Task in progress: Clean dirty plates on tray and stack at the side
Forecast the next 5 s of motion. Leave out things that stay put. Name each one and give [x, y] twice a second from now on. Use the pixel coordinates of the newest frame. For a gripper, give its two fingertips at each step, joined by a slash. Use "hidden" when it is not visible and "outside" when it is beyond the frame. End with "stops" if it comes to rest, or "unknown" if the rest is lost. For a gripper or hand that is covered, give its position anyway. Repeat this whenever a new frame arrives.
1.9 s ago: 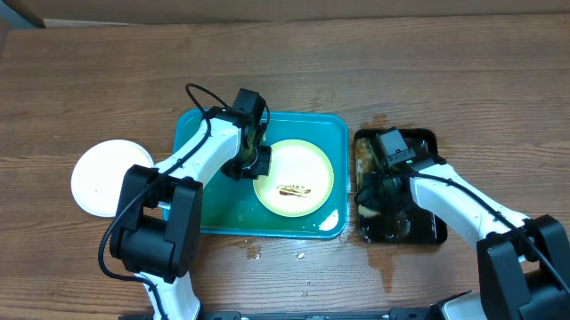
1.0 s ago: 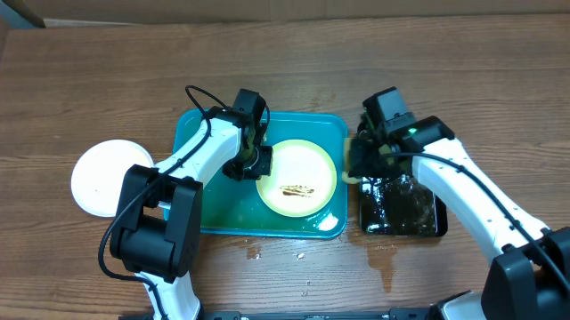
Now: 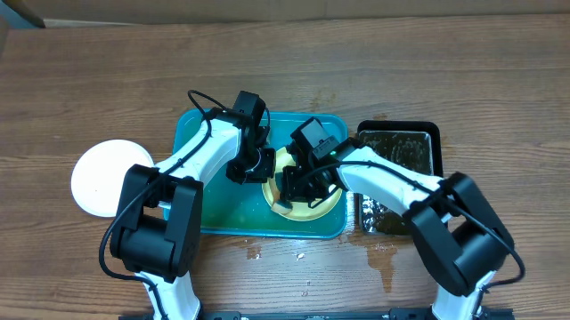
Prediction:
yellow plate: [303, 181] [297, 182] [290, 182] [272, 170] [253, 158] [233, 146] [235, 144] [207, 145] [150, 151] [114, 159] [113, 168]
green and yellow sponge: [283, 191] [303, 183] [323, 174] [339, 162] [364, 166] [390, 169] stops
robot's left gripper: [264, 180]/[264, 180] [260, 185]/[260, 185] [252, 185]/[252, 185] [226, 166]/[226, 166] [207, 164]/[208, 164] [204, 144]/[204, 144] [217, 135]/[217, 135] [180, 147]/[180, 147] [102, 173]/[102, 173] [73, 191]/[79, 183] [96, 185]/[123, 160]
robot's right gripper: [288, 198]/[288, 198] [317, 200]/[318, 200] [334, 179]/[334, 179] [376, 158]/[376, 158] [402, 171]/[402, 171] [401, 170]/[401, 170] stops

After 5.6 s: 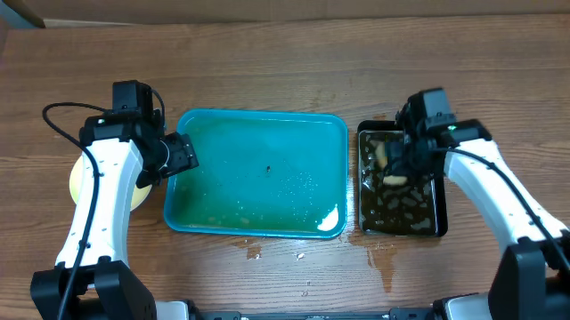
robot's left gripper: [160, 175]/[192, 162] [160, 175]/[193, 162] [164, 182]/[205, 168] [154, 193]/[200, 179] [146, 199]/[198, 194] [148, 202]/[199, 197] stops
robot's right gripper: [399, 167]/[404, 167] [400, 181]/[412, 180] [382, 148]/[427, 150] [393, 150]/[442, 155] [415, 183]/[466, 186] [415, 185]/[465, 188] [424, 183]/[477, 184] [424, 180]/[474, 176] [413, 180]/[459, 178] stops

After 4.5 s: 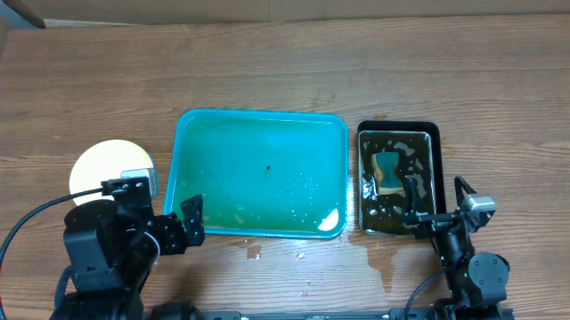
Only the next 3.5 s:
robot's left gripper: [148, 203]/[199, 198] [148, 203]/[199, 198] [153, 201]/[205, 201] [167, 192]/[215, 196] [171, 184]/[218, 188] stops

